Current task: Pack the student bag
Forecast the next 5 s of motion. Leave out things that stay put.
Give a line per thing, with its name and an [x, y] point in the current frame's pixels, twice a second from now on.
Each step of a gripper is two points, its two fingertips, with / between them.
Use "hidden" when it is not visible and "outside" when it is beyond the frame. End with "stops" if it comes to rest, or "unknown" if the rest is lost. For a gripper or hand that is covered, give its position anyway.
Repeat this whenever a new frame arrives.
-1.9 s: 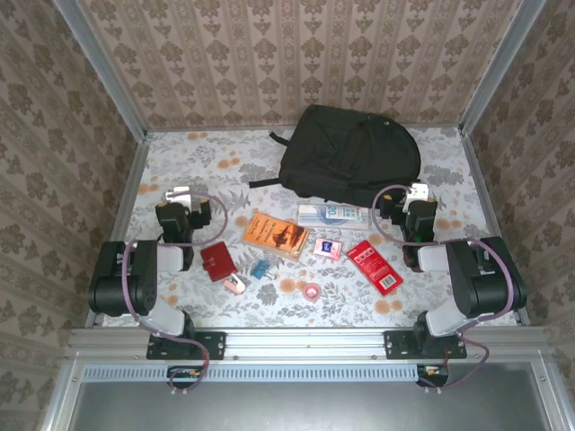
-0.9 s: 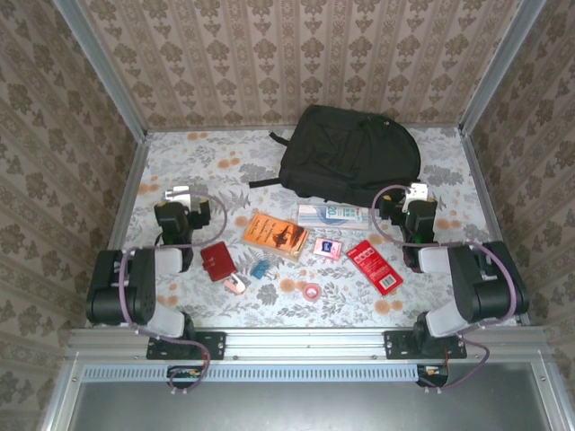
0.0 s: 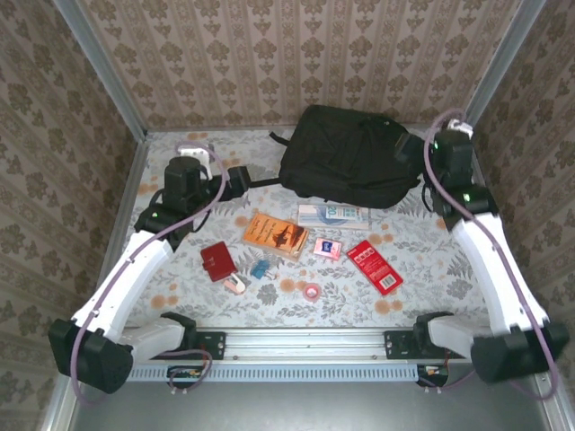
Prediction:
black backpack: [348, 156] [348, 156] [341, 154] [329, 154] [310, 156] [297, 161] [296, 161] [300, 161] [305, 161] [318, 166] [322, 183]
robot's left gripper: [213, 176]/[244, 172] [227, 204]/[251, 189] [246, 194]/[272, 181] [242, 195]/[270, 182] [231, 183]/[260, 170] [208, 194]/[234, 175] [224, 187]/[247, 169] [238, 181]/[260, 163] [249, 164]/[269, 147] [273, 148]/[294, 136] [278, 148]/[305, 144]
robot's right gripper: [407, 142]/[441, 157] [409, 166]/[431, 187] [398, 165]/[407, 177] [382, 175]/[384, 178] [354, 169]/[358, 174] [326, 178]/[348, 187] [340, 142]/[364, 149] [333, 157]/[348, 165] [337, 160]/[347, 167] [348, 170]/[356, 178] [332, 192]/[356, 207]

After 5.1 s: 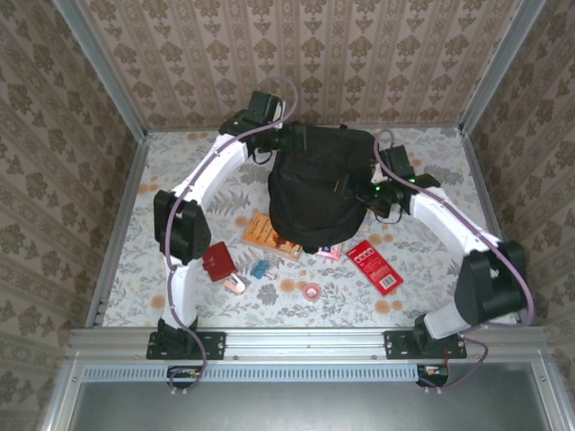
black backpack: [322, 187] [323, 187] [323, 187] [320, 186] [314, 188] [315, 186] [309, 188] [307, 189] stops
robot's left gripper: [278, 145]/[306, 142] [314, 164]/[341, 165] [327, 185]/[353, 182] [327, 190]/[353, 188] [332, 204]/[352, 197] [337, 201]/[350, 191] [331, 193]/[345, 183] [337, 192]/[347, 183] [340, 194]/[350, 185] [341, 200]/[352, 192] [344, 199]/[352, 191]
robot's right gripper: [340, 192]/[365, 206] [373, 186]/[386, 200] [370, 185]/[377, 197] [367, 192]/[368, 192] [360, 189]/[360, 190] [359, 187]/[359, 187] [356, 187]/[356, 188] [354, 187]/[354, 187] stops

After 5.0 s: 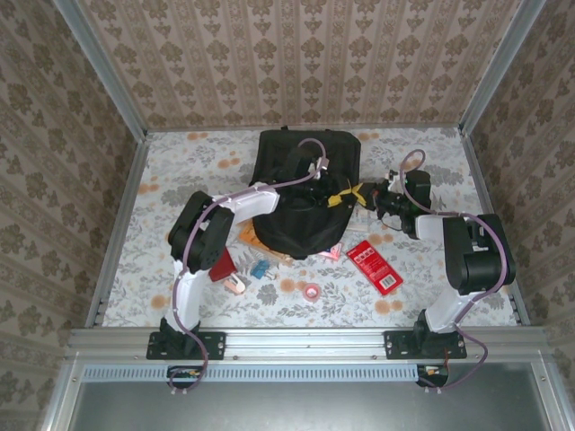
robot's left gripper: [344, 199]/[352, 190] [346, 196]/[352, 189] [347, 196]/[347, 196] [334, 203]/[335, 203] [327, 198]/[327, 198] [315, 204]/[316, 204] [325, 208]/[338, 198] [338, 200]/[345, 189] [345, 193]/[348, 184] [346, 188]/[347, 187] [338, 185]/[339, 185]
robot's right gripper: [352, 191]/[352, 191] [350, 192]/[351, 192] [351, 192]/[351, 192] [353, 193]/[353, 193] [355, 195]/[356, 195] [363, 198]/[363, 199] [355, 188]/[355, 188] [355, 188]/[355, 188] [354, 185]/[354, 186] [353, 183]/[353, 184] [352, 192]/[352, 192]

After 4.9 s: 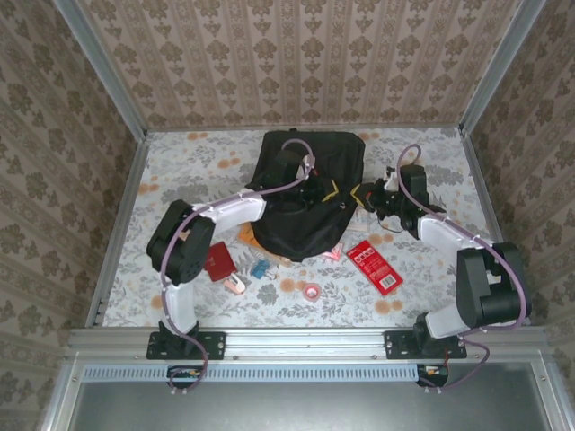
black backpack: [306, 193] [306, 194] [306, 192] [314, 182] [313, 182] [314, 183] [315, 183] [322, 180] [327, 177] [333, 176] [344, 174]
robot's left gripper: [336, 191]/[336, 191] [334, 204]/[334, 204] [325, 207]/[325, 207] [307, 207]/[308, 207] [317, 197]/[318, 197] [326, 203]/[327, 203] [323, 205]/[323, 205] [302, 202]/[302, 202] [280, 197]/[280, 197] [298, 188]/[298, 188] [335, 188]/[335, 188]
robot's right gripper: [352, 193]/[352, 194] [354, 198]/[354, 198] [356, 200]/[356, 200] [362, 194]/[363, 194] [351, 185]/[365, 198] [335, 196]/[344, 212] [338, 211]/[339, 211] [344, 209]/[345, 210] [354, 209]/[355, 210] [361, 181]/[375, 191] [365, 196]/[376, 215]

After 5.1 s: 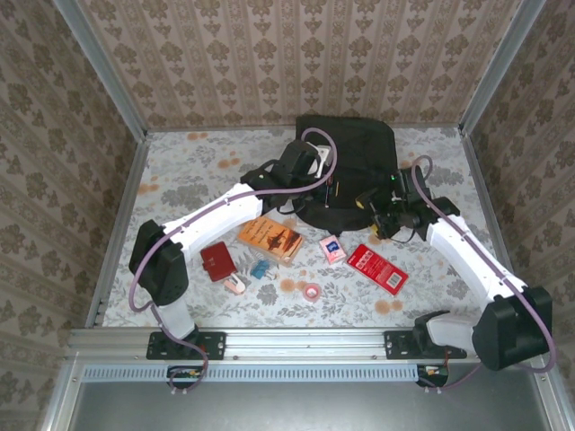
black backpack: [346, 173] [344, 171] [342, 171] [341, 169] [343, 168] [349, 170] [353, 169] [353, 169] [352, 168] [352, 167] [351, 163]
robot's left gripper: [335, 189]/[335, 189] [326, 194]/[326, 194] [302, 186]/[302, 186] [300, 174]/[300, 174] [320, 168]/[320, 168] [340, 190]/[340, 190] [347, 189]/[348, 189] [349, 189]/[349, 189] [340, 193]/[340, 193] [326, 186]/[326, 186] [328, 170]/[328, 170]
robot's right gripper: [359, 205]/[369, 225] [350, 210]/[351, 213] [352, 208]/[352, 208] [351, 202]/[352, 202] [351, 201]/[352, 201] [377, 197]/[391, 206] [366, 208]/[375, 232] [350, 207]/[354, 220] [351, 215]/[352, 216] [351, 211]/[351, 212] [351, 200]/[351, 200]

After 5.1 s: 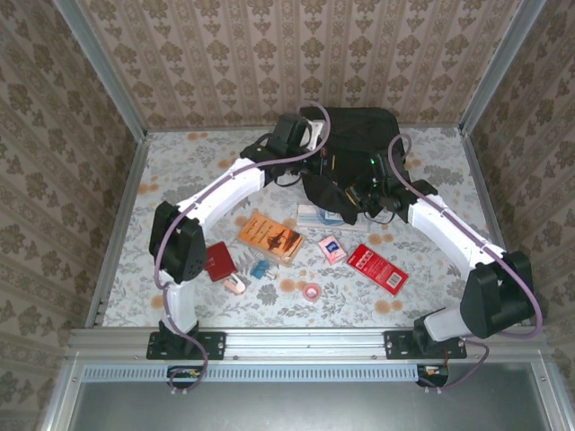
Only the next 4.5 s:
black backpack: [351, 162] [354, 163] [358, 167] [356, 166] [341, 159] [309, 166] [293, 174] [293, 175] [293, 174] [289, 167]
robot's left gripper: [331, 163]/[331, 163] [332, 171]/[332, 171] [314, 165]/[314, 165] [305, 154]/[305, 154] [292, 149]/[292, 149] [243, 146]/[250, 144] [256, 146]/[276, 148] [291, 159]/[309, 165] [310, 174]/[327, 181] [317, 183]/[335, 191]
robot's right gripper: [350, 195]/[351, 195] [354, 203]/[355, 203] [366, 213]/[367, 213] [372, 208]/[373, 208] [372, 201]/[372, 202] [337, 185]/[338, 185] [342, 198]/[362, 207] [350, 194]/[365, 202] [352, 199]/[352, 199] [346, 182]/[346, 182]

